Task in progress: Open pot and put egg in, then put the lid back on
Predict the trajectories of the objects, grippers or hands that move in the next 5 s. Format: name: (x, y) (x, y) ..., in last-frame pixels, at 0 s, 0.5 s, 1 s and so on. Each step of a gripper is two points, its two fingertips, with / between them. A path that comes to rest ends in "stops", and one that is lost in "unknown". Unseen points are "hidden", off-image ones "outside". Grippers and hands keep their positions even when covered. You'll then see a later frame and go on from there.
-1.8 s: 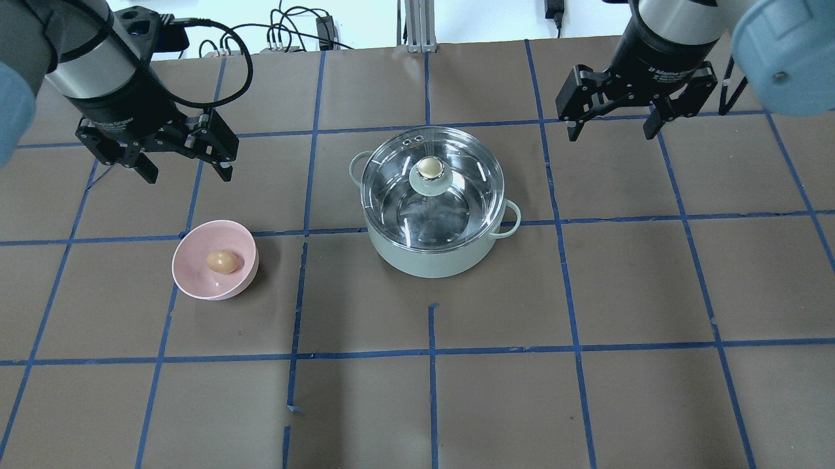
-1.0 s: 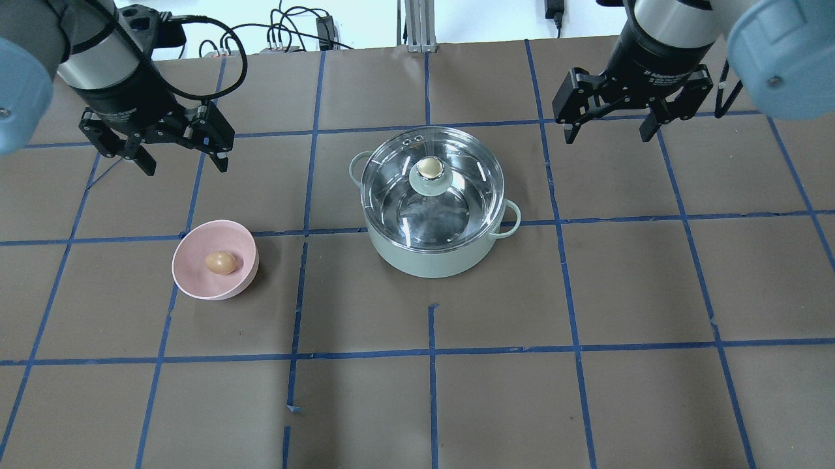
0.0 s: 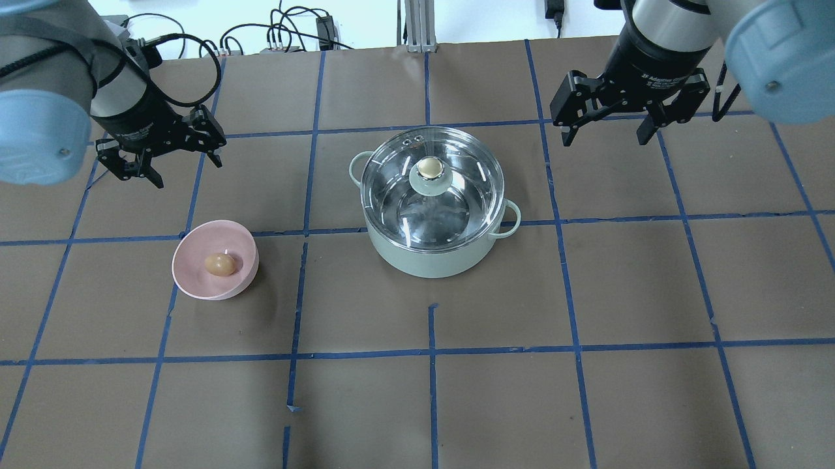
glass pot lid: (432, 188) (432, 188) (432, 188) (432, 188) (432, 188) (432, 188) (432, 188) (432, 188) (432, 188) (442, 175) (454, 160)
robot's left gripper: (163, 183)/(216, 164) (160, 231)/(203, 198) (181, 261)/(213, 223) (193, 274)/(220, 232) (196, 275)/(218, 231) (201, 278)/(218, 234) (204, 282)/(221, 238) (206, 281)/(221, 238) (204, 282)/(220, 239) stops
robot's right gripper: (568, 140)/(638, 139) (568, 139)/(638, 138) (564, 135)/(634, 135) (506, 124)/(574, 127) (422, 133)/(485, 136) (406, 155)/(463, 158) (407, 165)/(462, 169) (405, 165)/(458, 169) (406, 172)/(457, 176) (415, 176)/(445, 178) (420, 162)/(450, 164)

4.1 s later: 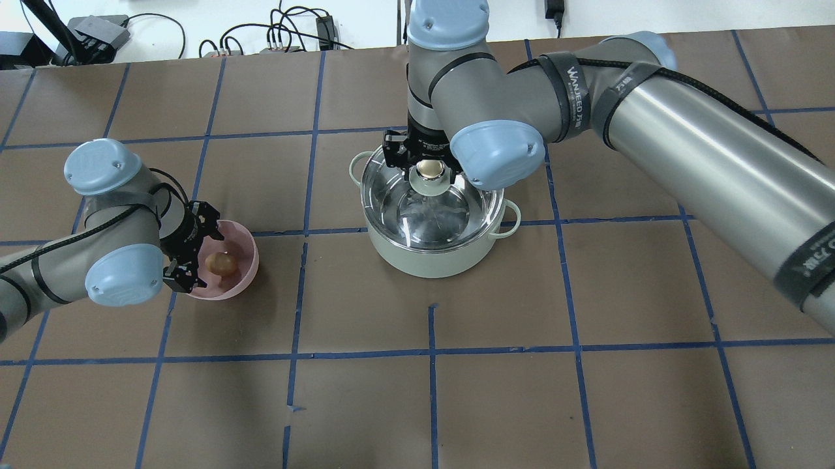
brown egg: (222, 264) (222, 264) (222, 264) (222, 264) (221, 264) (221, 263) (219, 258) (217, 234) (223, 202) (286, 178) (361, 164)
glass pot lid: (432, 188) (444, 172) (456, 157) (480, 144) (537, 137) (594, 130) (625, 127) (627, 129) (625, 130) (623, 132) (618, 133)
robot's left gripper: (203, 283)/(219, 240) (203, 285)/(219, 243) (207, 286)/(221, 246) (211, 282)/(222, 251) (212, 280)/(221, 253) (214, 276)/(221, 255) (212, 271)/(219, 250) (205, 250)/(211, 228) (212, 213)/(220, 190) (277, 191)/(282, 166) (359, 179)/(357, 154)
robot's right gripper: (408, 174)/(455, 177) (416, 175)/(445, 178) (423, 157)/(452, 159) (471, 119)/(504, 121) (546, 101)/(582, 102) (592, 105)/(629, 105) (613, 106)/(650, 106) (615, 108)/(651, 108) (614, 110)/(650, 110) (613, 111)/(649, 111) (608, 112)/(643, 112)

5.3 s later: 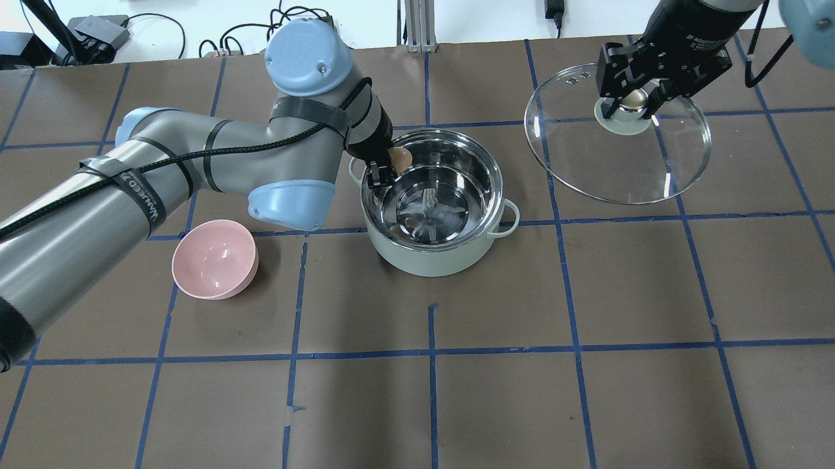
brown egg: (398, 159) (417, 159) (422, 161) (420, 164) (414, 169) (407, 174) stops
glass pot lid: (617, 134) (617, 134) (617, 134) (612, 135) (603, 138) (594, 140) (535, 147) (464, 154) (429, 169) (423, 175) (425, 180)
robot's left gripper: (390, 174)/(387, 149) (410, 171)/(407, 147) (415, 169)/(413, 145) (417, 176)/(415, 149) (417, 173)/(413, 128) (386, 166)/(389, 115) (293, 164)/(313, 109) (223, 186)/(270, 139) (156, 188)/(224, 162) (119, 160)/(193, 153) (145, 157)/(215, 157)
robot's right gripper: (607, 112)/(643, 113) (607, 112)/(643, 113) (607, 112)/(643, 112) (607, 112)/(643, 112) (605, 112)/(640, 112) (588, 118)/(624, 119) (531, 128)/(565, 129) (450, 135)/(482, 136) (414, 150)/(445, 152) (408, 158)/(438, 160) (411, 168)/(440, 169)

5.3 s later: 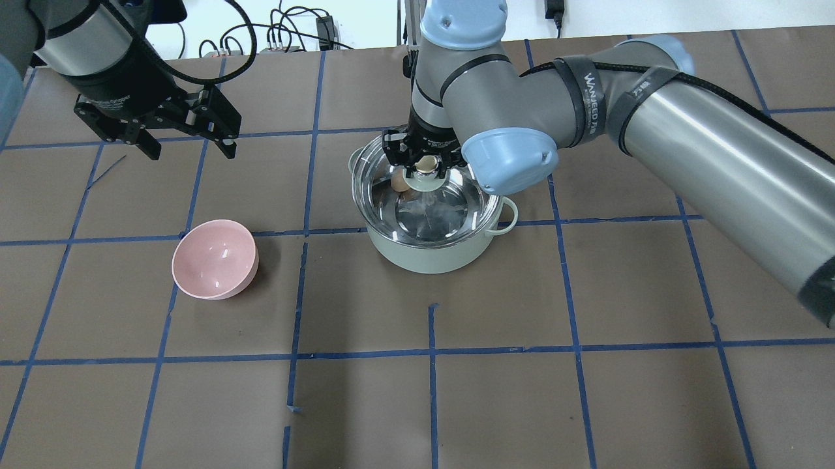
robot's left gripper: (161, 155)/(230, 153) (157, 163)/(228, 162) (156, 160)/(227, 160) (158, 163)/(230, 162) (170, 167)/(240, 164) stops
robot's right gripper: (412, 172)/(441, 173) (412, 172)/(441, 173) (413, 173)/(442, 173) (416, 172)/(445, 172) (416, 171)/(445, 171) (415, 170)/(447, 170) (432, 143)/(469, 145) (477, 111)/(529, 117) (578, 101)/(644, 104) (605, 119)/(675, 121) (593, 129)/(663, 130)

